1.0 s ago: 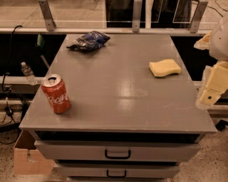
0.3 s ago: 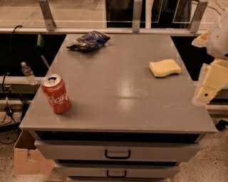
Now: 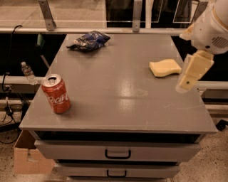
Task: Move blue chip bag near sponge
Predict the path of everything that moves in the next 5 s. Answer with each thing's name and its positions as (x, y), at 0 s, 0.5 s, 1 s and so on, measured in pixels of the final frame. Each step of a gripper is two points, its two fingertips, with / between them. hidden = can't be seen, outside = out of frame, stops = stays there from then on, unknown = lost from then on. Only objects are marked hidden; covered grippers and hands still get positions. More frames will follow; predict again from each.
blue chip bag: (89, 41) (89, 41) (89, 41) (89, 41) (89, 41) (89, 41) (89, 41) (89, 42) (89, 43) (94, 42) (99, 41)
robot gripper with yellow fingers: (182, 91)/(180, 84) (158, 67)/(157, 62) (150, 59)/(149, 55) (139, 57)/(139, 53) (115, 53)/(115, 49) (95, 51)/(97, 45) (82, 51)/(84, 41) (75, 52)/(78, 41) (73, 53)/(77, 43) (81, 49)/(84, 42) (89, 45)/(91, 41)

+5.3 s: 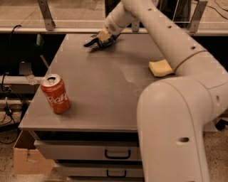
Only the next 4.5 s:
blue chip bag: (103, 40) (113, 44) (124, 48) (134, 52) (140, 56) stops
robot gripper with yellow fingers: (95, 43)/(96, 40) (108, 49)/(108, 46) (121, 55)/(121, 52) (132, 60)/(131, 56) (137, 61)/(136, 57) (135, 62)/(135, 57) (130, 63)/(130, 56) (127, 65)/(128, 58) (139, 61)/(138, 55) (151, 56)/(150, 52)

